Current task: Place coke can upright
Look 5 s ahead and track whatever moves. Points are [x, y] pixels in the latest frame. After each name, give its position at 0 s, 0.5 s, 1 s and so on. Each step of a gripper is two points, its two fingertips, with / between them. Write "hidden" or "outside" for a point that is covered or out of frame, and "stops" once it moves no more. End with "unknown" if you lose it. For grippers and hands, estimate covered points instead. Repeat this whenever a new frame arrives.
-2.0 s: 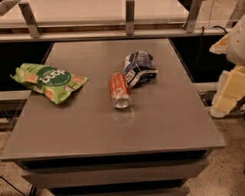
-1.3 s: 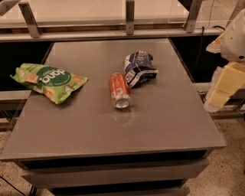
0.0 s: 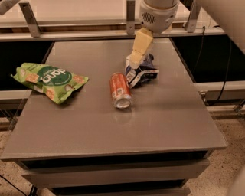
robot gripper with yellow fingers: [133, 67]/[167, 29] [116, 61]/[159, 30] [112, 59]/[157, 29] [105, 61]/[155, 38] [99, 63]/[154, 46] [95, 68]/[153, 56] [95, 78]/[154, 69] [96, 89]/[153, 80] [97, 92]/[153, 83] [98, 93]/[149, 84] [100, 95]/[142, 87]

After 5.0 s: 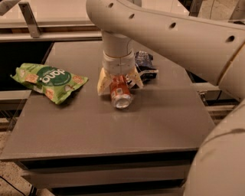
red coke can: [120, 91] [118, 90] [115, 86] [115, 80] [119, 73] [117, 72] [116, 69] [116, 62] [115, 61] [115, 61] [113, 62]
robot gripper with yellow fingers: [100, 95]/[142, 87] [105, 94]/[129, 90] [101, 90]/[125, 84] [100, 83]/[123, 76] [103, 74]/[121, 67] [102, 73]/[118, 65] [102, 67]/[113, 60] [103, 58]/[109, 52] [103, 58]/[108, 51] [102, 58]/[108, 51] [101, 61]/[107, 51]

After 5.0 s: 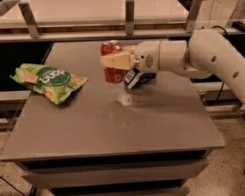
red coke can: [113, 62] [110, 61] [110, 63] [110, 68] [111, 75] [111, 82] [112, 89] [112, 93] [113, 96] [116, 96] [116, 96]
robot gripper with yellow fingers: [101, 61]/[107, 51] [98, 64]/[105, 49] [98, 67]/[105, 51] [99, 72]/[105, 56] [100, 80]/[105, 63] [101, 88]/[106, 70] [101, 96]/[106, 76] [102, 100]/[107, 79] [102, 104]/[107, 81] [109, 113]/[115, 73] [121, 115]/[129, 66]

